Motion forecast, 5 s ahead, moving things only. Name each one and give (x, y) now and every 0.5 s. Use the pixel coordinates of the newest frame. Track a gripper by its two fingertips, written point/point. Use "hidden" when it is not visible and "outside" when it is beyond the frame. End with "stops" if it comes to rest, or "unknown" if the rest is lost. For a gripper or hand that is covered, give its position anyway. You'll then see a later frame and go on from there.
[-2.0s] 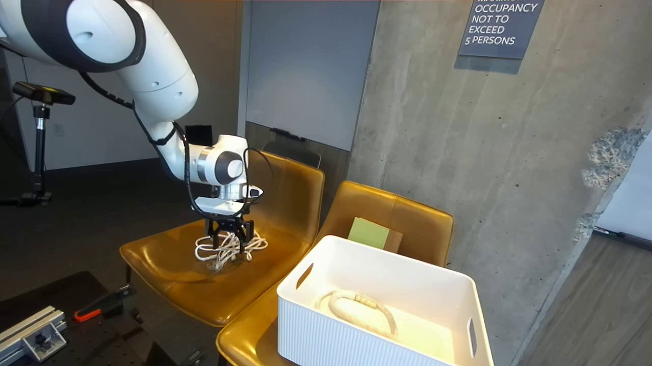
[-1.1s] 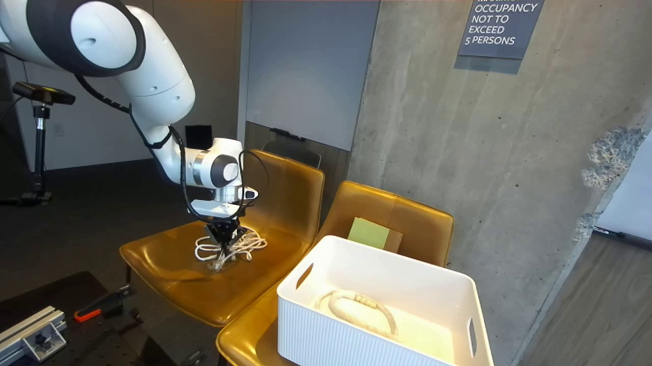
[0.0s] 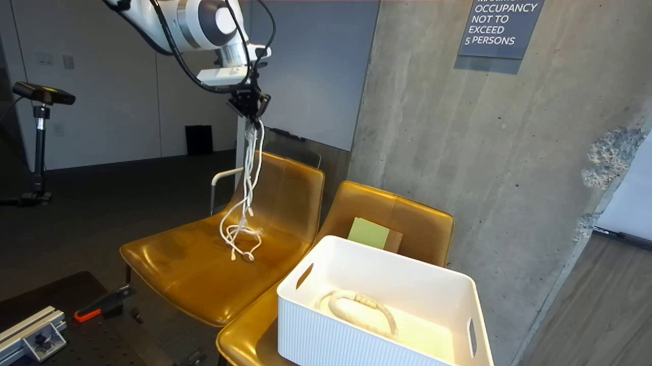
frayed white rope: (248, 176) (255, 123) (254, 105) (247, 137) (244, 154) (241, 184) (237, 244) (236, 259) stops
long white rope: (244, 190) (256, 157) (256, 141) (248, 164) (245, 176) (243, 196) (242, 235) (241, 245) stops
gripper: (259, 129)/(258, 129) (262, 62)/(261, 63) (264, 45)/(263, 45) (255, 78)/(254, 78) (257, 88)/(256, 88) (252, 123)/(251, 123) (268, 153)/(257, 153) (277, 168)/(251, 168) (270, 206)/(242, 206) (275, 240)/(249, 238) (272, 263)/(246, 261)

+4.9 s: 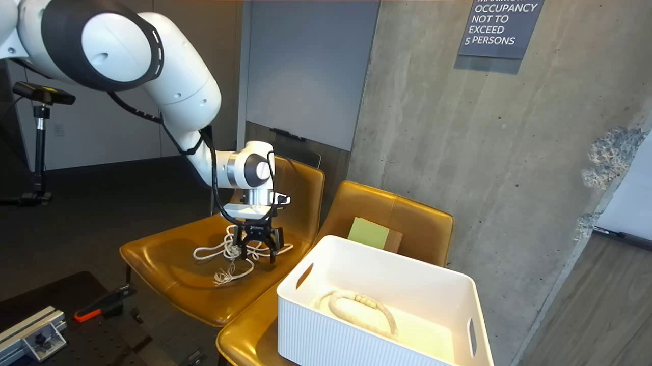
frayed white rope: (236, 259) (240, 259) (243, 258) (243, 249) (246, 217) (252, 164) (261, 103) (283, 79) (348, 134) (395, 192) (380, 255)
gripper: (273, 261)/(247, 258) (273, 270)/(252, 268) (267, 269)/(262, 268) (265, 254)/(262, 254) (268, 185)/(265, 185) (268, 109)/(266, 109) (275, 14)/(271, 15) outside (392, 43)/(388, 44) (435, 121)/(429, 121) (421, 151)/(410, 151)

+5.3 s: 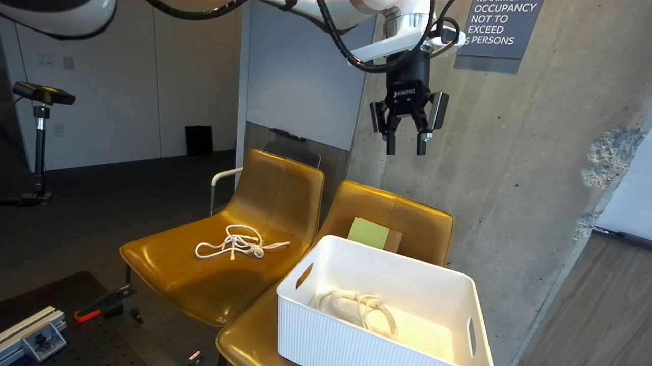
gripper: (421, 154)/(394, 155) (394, 149)/(357, 150) (350, 172)/(317, 171) (317, 203)/(286, 202) (297, 224)/(267, 223) (276, 222)/(247, 218) (251, 226)/(223, 220) (243, 234)/(215, 229) (224, 246)/(196, 241) (220, 249)/(192, 245) (219, 257)/(203, 255)

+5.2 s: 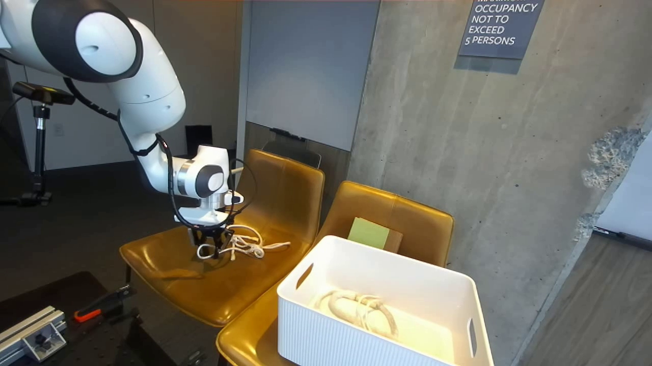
long white rope: (240, 244) (243, 231) (245, 218) (234, 179) (221, 136) (221, 103) (272, 112) (323, 121) (360, 126) (359, 124) (375, 131)
short frayed white rope piece: (241, 246) (242, 246) (242, 245) (231, 243) (218, 240) (207, 238) (202, 241) (198, 243) stops
gripper: (218, 256)/(208, 255) (218, 252)/(217, 252) (231, 192)/(230, 192) (239, 120)/(238, 120) (227, 32)/(226, 32) outside outside outside outside outside outside

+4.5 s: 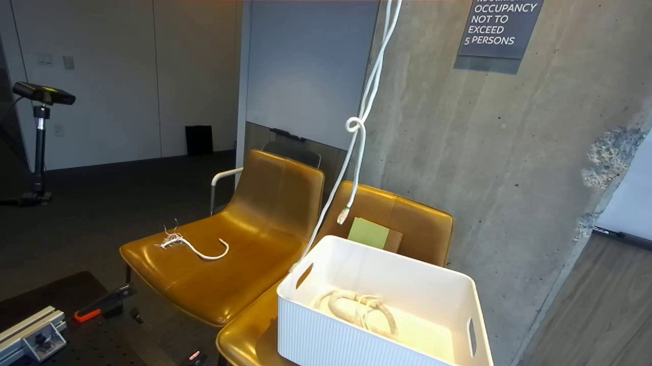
long white rope: (358, 124) (374, 130) (383, 160) (379, 225) (376, 290) (375, 316) stops
gripper: outside outside outside (421, 88)/(419, 88) (406, 156)/(395, 153) (371, 134)/(338, 123) (353, 139)/(317, 129) (341, 153)/(308, 149) (338, 167)/(304, 166) (339, 184)/(303, 182) (333, 206)/(297, 199)

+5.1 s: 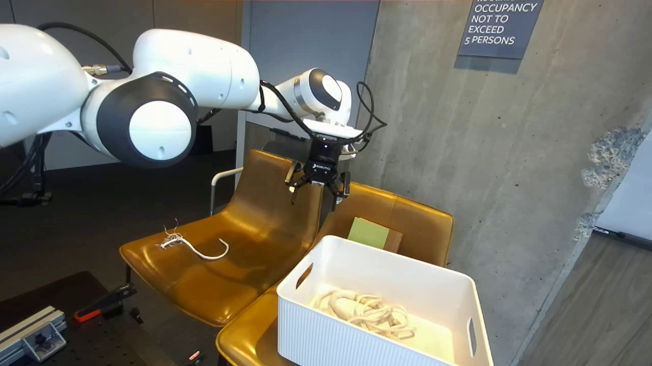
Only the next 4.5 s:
gripper: (332, 211)/(295, 204) (341, 224)/(309, 223) (337, 234)/(311, 238) (337, 233)/(311, 238) (337, 233)/(311, 238) (328, 231)/(304, 235) (306, 230)/(287, 232) (287, 231)/(271, 232) (266, 253)/(250, 254) (261, 260)/(243, 263)

